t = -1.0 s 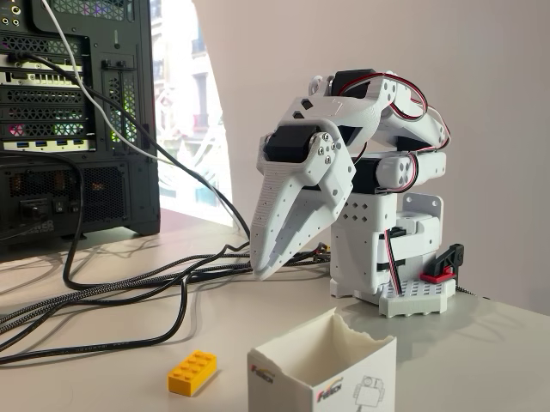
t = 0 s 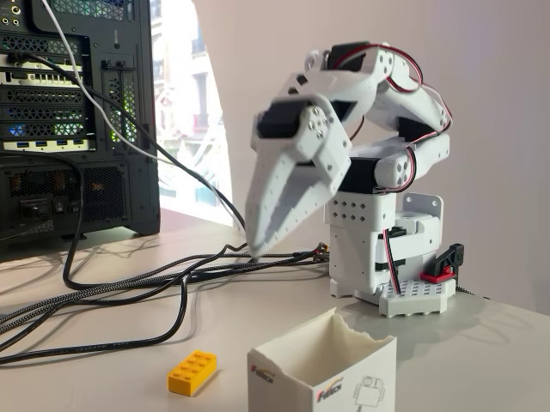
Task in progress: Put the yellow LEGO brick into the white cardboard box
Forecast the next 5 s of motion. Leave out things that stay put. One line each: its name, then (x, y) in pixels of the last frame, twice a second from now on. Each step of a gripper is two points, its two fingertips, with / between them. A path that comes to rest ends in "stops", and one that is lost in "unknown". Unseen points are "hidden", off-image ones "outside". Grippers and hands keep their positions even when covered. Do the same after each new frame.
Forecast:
yellow LEGO brick: (192, 373) (192, 373) (192, 373) (192, 373) (192, 373) (192, 373) (192, 373) (198, 375) (197, 364) (233, 265) (332, 267)
gripper: (252, 250)/(252, 250) (219, 228)/(219, 228) (195, 262)/(176, 254) (187, 310)/(129, 287) (220, 340)/(145, 314) (242, 374)/(166, 347) (241, 388)/(175, 364) (210, 384)/(190, 376) (210, 370)/(189, 364) (243, 276)/(216, 271) (348, 278)/(318, 273)

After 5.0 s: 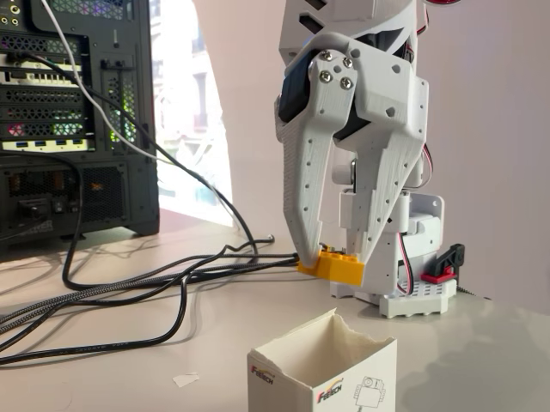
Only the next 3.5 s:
gripper: (348, 278)/(318, 273) (348, 284)/(277, 272) (303, 256)/(303, 256) (280, 268)/(280, 268) (254, 270)/(254, 270) (244, 267)/(244, 267) (240, 265)/(240, 265) (240, 265)/(240, 265)

